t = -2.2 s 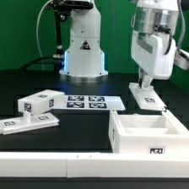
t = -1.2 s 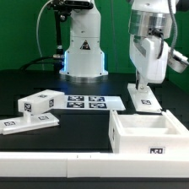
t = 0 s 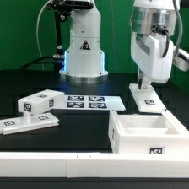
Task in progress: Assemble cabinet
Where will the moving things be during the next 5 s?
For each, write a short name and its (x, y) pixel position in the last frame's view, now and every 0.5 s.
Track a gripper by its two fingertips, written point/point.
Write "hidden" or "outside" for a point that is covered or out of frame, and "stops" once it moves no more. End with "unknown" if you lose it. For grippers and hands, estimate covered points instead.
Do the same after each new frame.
white cabinet door with handle: (147, 97) (145, 98) (146, 99) (149, 106) (152, 111) (156, 116) (160, 122) stops
gripper: (144, 88)/(144, 89) (143, 89)/(144, 90) (142, 89)/(143, 90) (147, 99)/(148, 100) (147, 100)/(148, 101) (152, 106)/(153, 107) (157, 114)/(158, 115) (157, 113)/(158, 114) (154, 89)/(164, 94) (142, 81)/(158, 89) (114, 84)/(131, 91)

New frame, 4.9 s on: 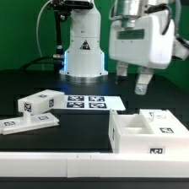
gripper: (123, 85)/(139, 92) (112, 85)/(129, 92) (70, 88)/(85, 89) (65, 87)/(83, 89) (65, 87)/(83, 89) (57, 86)/(82, 89) (35, 93)/(42, 93) (34, 100)/(29, 98) (48, 86)/(40, 77) (66, 102)/(62, 107) (69, 99)/(73, 111)

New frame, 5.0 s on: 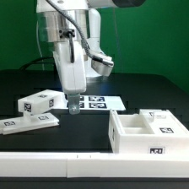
white cabinet door with handle: (27, 123) (27, 123) (27, 123) (27, 123) (27, 123) (27, 123) (27, 123) (41, 120) (59, 116) (60, 112) (58, 109)
gripper: (69, 99)/(73, 111) (71, 104)/(59, 116) (79, 111)/(53, 121) (60, 110)/(23, 117) (57, 112)/(20, 119) (43, 114)/(7, 121) (37, 115)/(14, 120) (30, 118)/(27, 118) (60, 111)/(57, 112) (63, 106)/(61, 106) (62, 103)/(61, 104)

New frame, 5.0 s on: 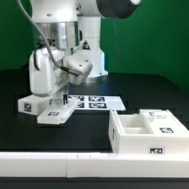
white cabinet door with handle: (58, 109) (76, 104) (76, 100) (79, 93) (97, 84) (101, 84) (107, 93) (117, 96) (112, 96) (103, 95) (88, 93)
gripper: (62, 103)/(61, 104) (78, 98)/(79, 98) (76, 94)/(78, 95) (74, 88)/(77, 89) (96, 78)/(98, 78) (100, 76)/(102, 76) (110, 88)/(111, 87) (116, 91)/(116, 90) (114, 89)/(113, 89) (101, 88)/(100, 88) (88, 88)/(88, 87)

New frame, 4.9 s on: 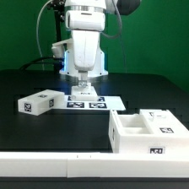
white cabinet door with handle: (84, 93) (104, 96) (112, 95) (132, 96) (118, 96) (115, 97) (118, 98) (120, 99) (119, 100) (119, 101) (121, 101)
gripper: (82, 87)/(82, 87) (100, 90)/(100, 90) (113, 89)/(113, 88) (131, 90)/(131, 89) (121, 90)/(121, 89) (113, 91)/(113, 90) (123, 90)/(123, 90) (117, 93)/(117, 92) (117, 94)/(116, 93) (118, 93)/(117, 92) (118, 95)/(117, 95)

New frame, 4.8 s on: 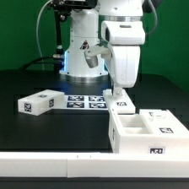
white cabinet door with handle: (161, 123) (161, 123) (160, 123) (160, 122) (159, 122) (158, 122) stops
white cabinet door with handle: (119, 101) (125, 101) (124, 102) (123, 104) (123, 107) (126, 115) (128, 120) (129, 122) stops
gripper: (116, 95)/(116, 94) (123, 95)/(122, 94) (119, 96)/(118, 95) (121, 99)/(120, 98) (120, 100)/(119, 99) (124, 112)/(123, 110) (125, 114)/(124, 113) (127, 118)/(126, 117) (127, 118)/(127, 117) (132, 103)/(127, 93) (130, 96)/(124, 81)

